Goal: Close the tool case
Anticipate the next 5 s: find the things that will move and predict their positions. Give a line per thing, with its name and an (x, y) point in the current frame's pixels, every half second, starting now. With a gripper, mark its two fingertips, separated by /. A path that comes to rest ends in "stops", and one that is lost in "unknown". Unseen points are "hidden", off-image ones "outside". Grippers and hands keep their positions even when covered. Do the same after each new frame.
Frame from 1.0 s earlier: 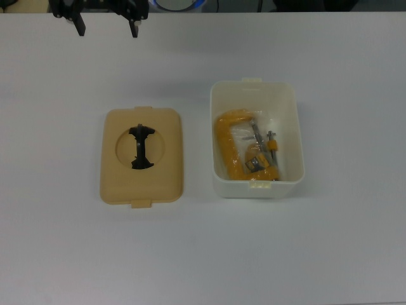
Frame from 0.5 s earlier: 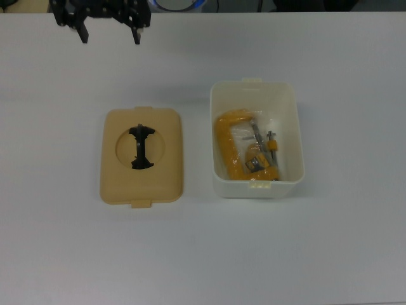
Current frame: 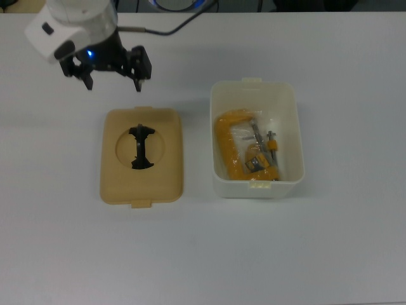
tan case lid with black handle: (141, 156) (141, 156) (141, 156) (141, 156) (142, 156) (141, 156) (136, 156) (129, 132) (127, 114) (154, 104) (207, 103)
gripper: (93, 87)/(138, 89) (122, 112)/(164, 112) (125, 132)/(165, 134) (129, 135)/(167, 137) (130, 137)/(163, 140) (139, 140)/(152, 141) (133, 139)/(138, 139) (125, 113)/(130, 114) (123, 92)/(128, 93) (150, 81)/(155, 81) (205, 79)/(210, 80)

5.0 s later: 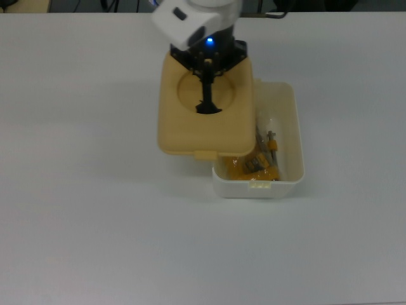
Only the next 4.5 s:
tan case lid with black handle: (207, 103) (237, 104) (247, 113) (251, 122) (256, 125) stops
gripper: (205, 79)/(210, 80) (238, 84)/(243, 84) (250, 92)/(255, 92) (251, 101)/(257, 101) (260, 105)/(265, 105) (252, 108)/(275, 110) (240, 100)/(284, 102) (198, 71)/(243, 74) (149, 45)/(198, 47) (132, 39)/(182, 41)

